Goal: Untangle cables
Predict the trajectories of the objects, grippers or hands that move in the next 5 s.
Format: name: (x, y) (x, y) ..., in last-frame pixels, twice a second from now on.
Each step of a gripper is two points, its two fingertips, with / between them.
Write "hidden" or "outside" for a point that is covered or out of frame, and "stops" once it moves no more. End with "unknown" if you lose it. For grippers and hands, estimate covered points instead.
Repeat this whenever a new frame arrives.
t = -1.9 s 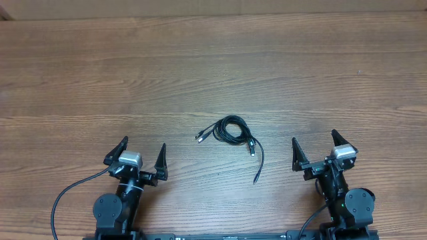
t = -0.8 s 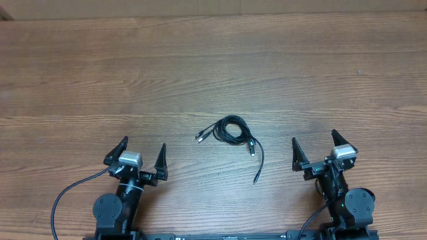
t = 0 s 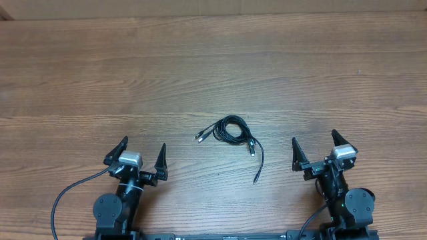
robot's left gripper: (129, 138)/(164, 145) (129, 138)/(164, 145) (129, 138)/(164, 145) (129, 138)/(164, 145) (133, 139)/(167, 147) (125, 139)/(161, 146) (125, 125)/(161, 129) (131, 128)/(165, 132) (135, 127)/(168, 128) (178, 108)/(210, 117) (202, 98)/(230, 112)

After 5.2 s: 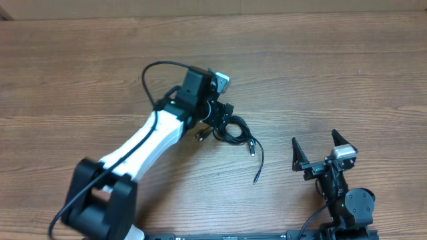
tangled black USB cables: (233, 133) (233, 133) (233, 133) (231, 135) (224, 141) (228, 135) (236, 132) (254, 134) (269, 136) (273, 139) (273, 139)
robot's left gripper: (209, 102)/(231, 113) (217, 111)/(231, 120) (216, 114)/(229, 124) (215, 119)/(224, 127) (215, 129)/(216, 129) (222, 110)/(222, 110) (225, 116)/(225, 116) (245, 119)/(245, 119) (271, 122)/(271, 122) stops
robot's right gripper: (296, 138)/(331, 131) (296, 138)/(331, 131) (296, 138)/(331, 131) (295, 139)/(331, 131) (295, 138)/(331, 131) (294, 139)/(329, 131) (286, 145)/(315, 138) (288, 140)/(317, 139) (287, 132)/(297, 132) (282, 138)/(289, 138) (285, 141)/(285, 141)

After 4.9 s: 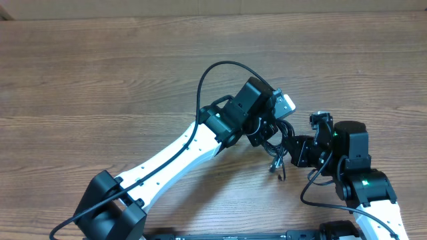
tangled black USB cables: (276, 141) (258, 131) (254, 128) (260, 131) (262, 132) (258, 131) (270, 135) (272, 137) (271, 137) (270, 136) (260, 130)
robot's left gripper: (272, 122)/(272, 122) (251, 116)/(252, 116) (243, 108)/(243, 108) (257, 109)/(257, 109) (254, 109)/(255, 109) (248, 107)/(248, 107) (259, 109)/(260, 109) (262, 110)/(262, 110) (261, 111)/(261, 111) (260, 111)/(260, 111) (254, 109)/(254, 110)
robot's right gripper: (285, 141)/(285, 141) (296, 152)/(296, 152) (286, 137)/(297, 141) (277, 133)/(285, 134) (273, 135)/(281, 136) (273, 134)/(278, 136) (271, 133)/(274, 140) (274, 133)/(276, 139) (277, 121)/(278, 126) (281, 123)/(282, 127) (285, 138)/(285, 138)

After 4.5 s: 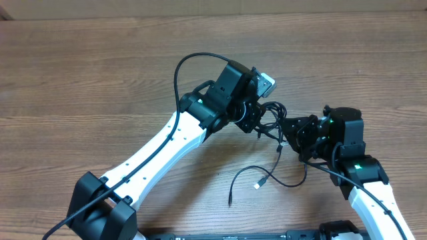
tangled black USB cables: (271, 137) (261, 130) (250, 124) (257, 126) (264, 128) (265, 125) (250, 116) (243, 134) (243, 138) (237, 137) (233, 134)
robot's left gripper: (260, 111)/(260, 111) (256, 110)/(256, 110) (228, 93)/(228, 93) (244, 98)/(244, 98) (252, 104)/(252, 104) (256, 100)/(256, 100) (235, 87)/(235, 87) (232, 105)/(232, 105) (236, 115)/(236, 115) (234, 111)/(234, 111) (220, 104)/(232, 120)
robot's right gripper: (280, 122)/(282, 126) (284, 137)/(284, 137) (300, 137)/(305, 147) (259, 128)/(264, 130) (260, 130)/(266, 131) (262, 134)/(262, 134) (259, 158)/(271, 160) (259, 120)/(273, 119) (257, 121)/(266, 117) (245, 128)/(246, 127) (243, 121)/(243, 121)

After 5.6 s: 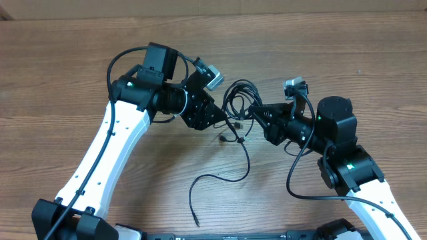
tangled black USB cables: (236, 123) (233, 124) (232, 123) (231, 122) (229, 121) (228, 120) (225, 132) (221, 122) (213, 118) (214, 115) (218, 113)
robot's left gripper: (214, 103)/(226, 117) (220, 102)/(227, 112) (219, 107)/(227, 117) (215, 106)/(224, 116) (213, 104)/(222, 113) (216, 103)/(225, 113) (215, 93)/(215, 93) (195, 79)/(195, 79) (200, 96)/(201, 96) (200, 69)/(200, 69) (210, 76)/(210, 77)
robot's right gripper: (252, 108)/(252, 108) (246, 113)/(246, 113) (245, 110)/(245, 110) (247, 107)/(247, 107) (247, 105)/(247, 105) (242, 106)/(242, 106) (249, 138)/(249, 138) (264, 141)/(275, 144) (265, 138)/(276, 141) (258, 127)/(272, 129) (245, 114)/(259, 108)

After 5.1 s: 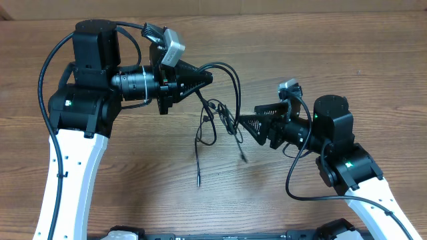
tangled black USB cables: (219, 112) (219, 111) (221, 112) (224, 116) (226, 127) (226, 124) (227, 119) (228, 118) (226, 118) (222, 119) (227, 123)
robot's left gripper: (211, 78)/(211, 78) (212, 79)/(212, 79) (217, 83)/(217, 83) (219, 79)/(220, 79) (193, 69)/(212, 80) (200, 100)/(217, 110) (226, 109)/(237, 120) (227, 119)/(235, 127) (225, 118)/(225, 118) (167, 60)/(188, 67) (205, 97)/(221, 104)
robot's right gripper: (241, 118)/(254, 109) (236, 131)/(249, 119) (236, 117)/(249, 102) (239, 116)/(239, 116) (233, 116)/(233, 116) (236, 103)/(236, 103) (237, 95)/(237, 95) (237, 94)/(237, 94) (237, 95)/(237, 95) (236, 99)/(236, 99) (238, 93)/(238, 93)

